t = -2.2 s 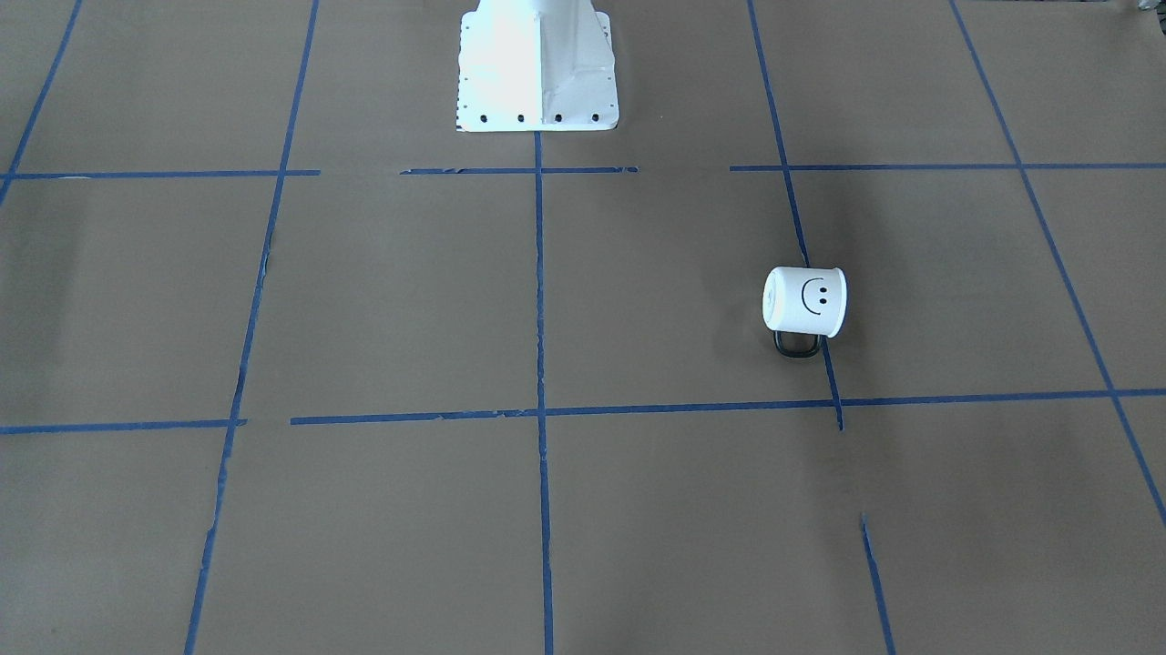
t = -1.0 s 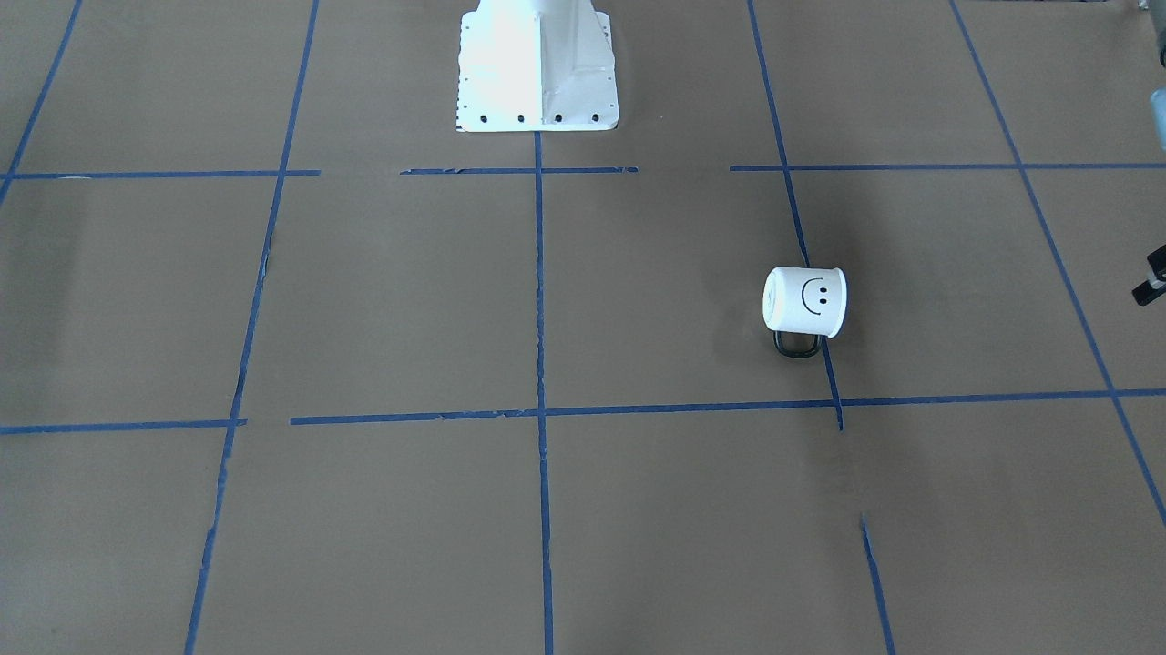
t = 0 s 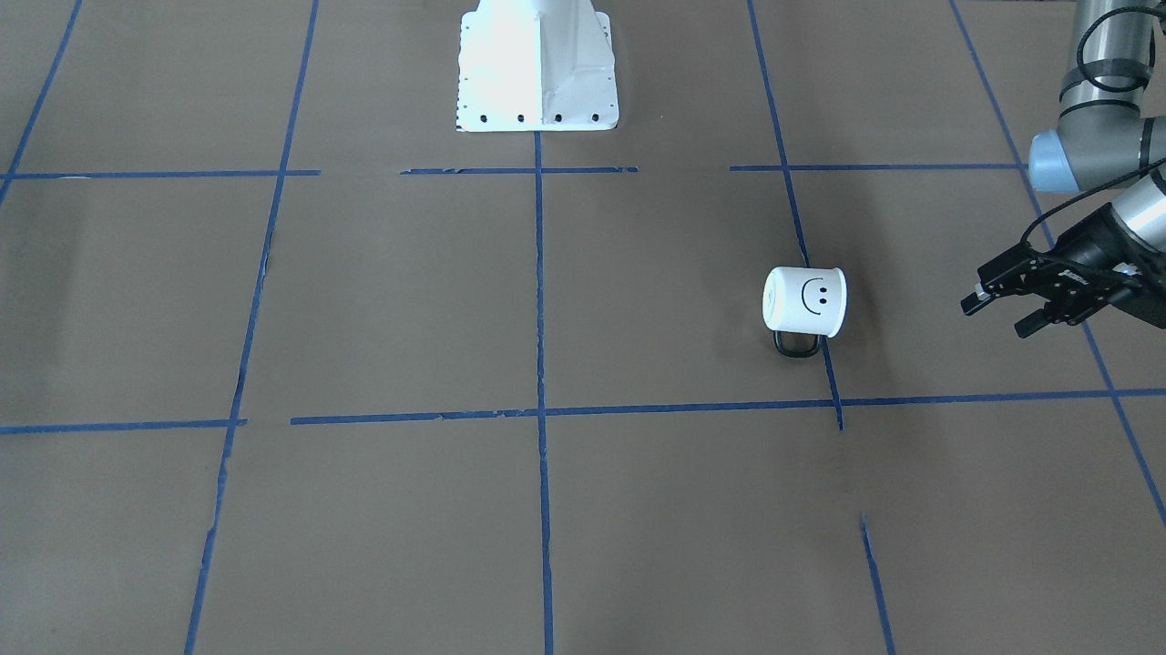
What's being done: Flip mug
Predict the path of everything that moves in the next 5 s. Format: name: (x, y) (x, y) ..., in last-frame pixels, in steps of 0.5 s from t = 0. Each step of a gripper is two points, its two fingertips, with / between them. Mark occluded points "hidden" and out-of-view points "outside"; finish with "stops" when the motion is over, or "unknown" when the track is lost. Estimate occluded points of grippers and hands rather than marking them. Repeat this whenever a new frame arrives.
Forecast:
white smiley mug with black handle: (803, 304) (803, 304) (803, 304) (803, 304) (803, 304) (803, 304) (803, 304) (801, 296) (784, 285) (733, 275) (685, 278)
robot's left gripper: (1004, 330)/(955, 309) (961, 319)/(925, 302) (926, 311)/(901, 296) (879, 314)/(858, 298) (853, 319)/(830, 303) (838, 314)/(815, 299) (826, 307)/(808, 294) (807, 292)/(801, 288) (767, 253)/(765, 252) (717, 246)/(714, 246) (682, 271)/(678, 271)

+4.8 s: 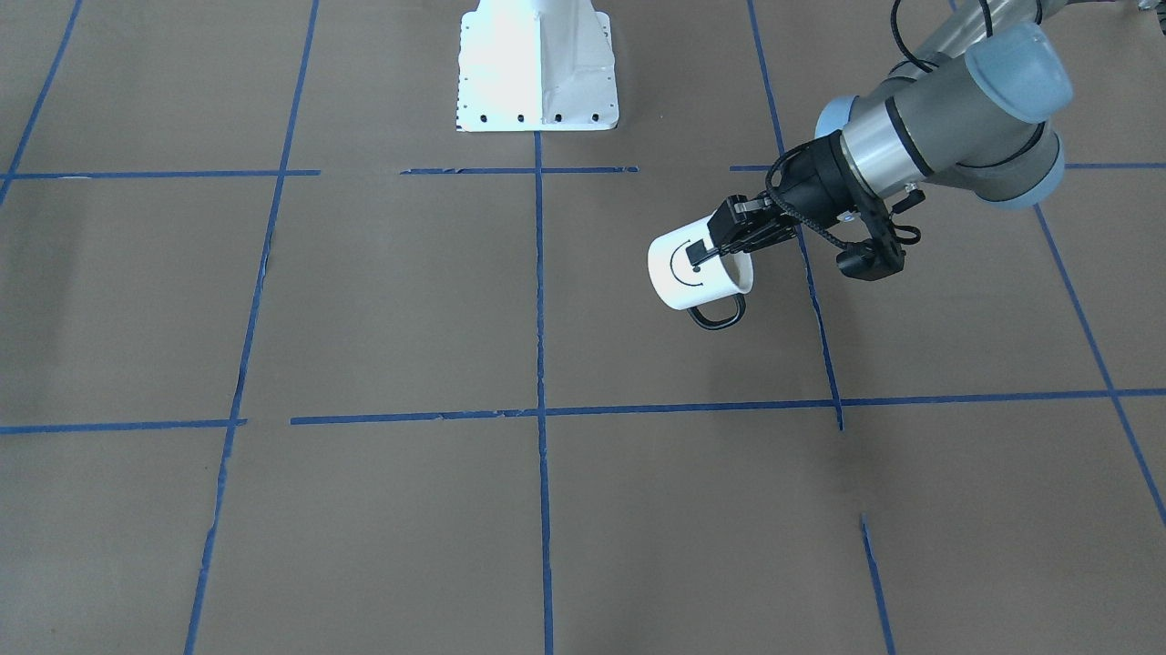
white smiley mug with black handle: (700, 269) (658, 294) (617, 302) (575, 308) (548, 308) (543, 302) stops
robot's left gripper: (694, 261)/(691, 261) (643, 284)/(639, 283) (581, 285)/(576, 285) (531, 302)/(526, 303) (524, 312)/(518, 312) (521, 304)/(516, 304) (517, 291)/(503, 291) (533, 282)/(476, 281) (574, 275)/(500, 272) (699, 301)/(618, 292) (904, 342)/(818, 320)

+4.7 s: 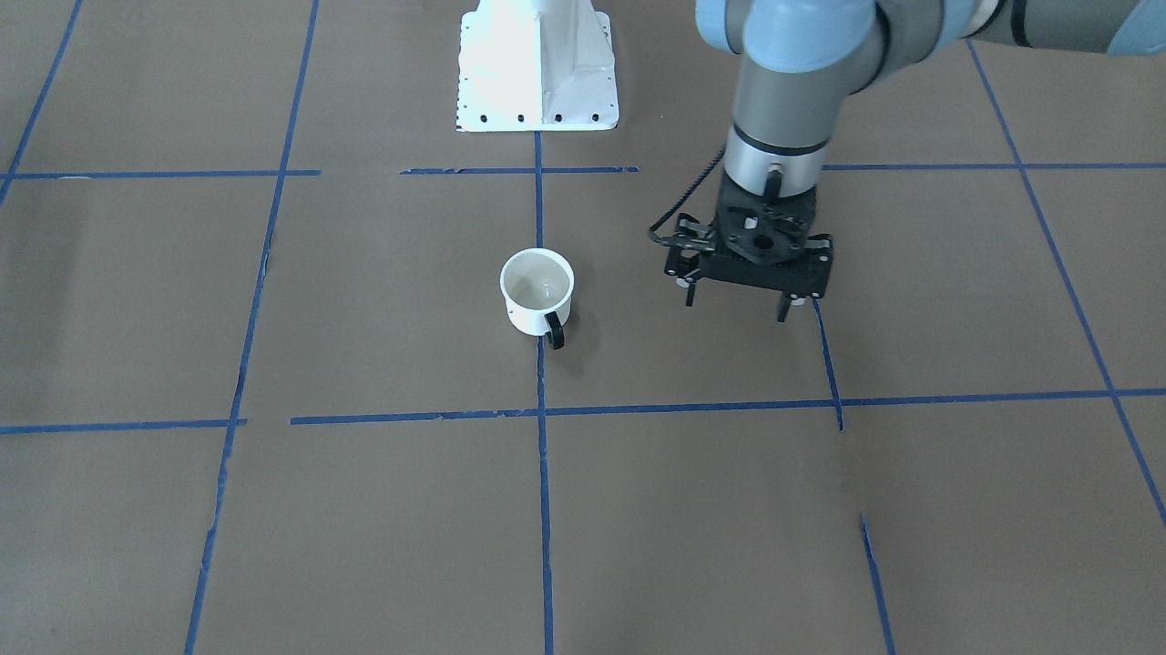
robot's left gripper: (771, 317)/(689, 303) (981, 353)/(894, 329) (1127, 357)/(1040, 334) outside outside outside outside outside stops

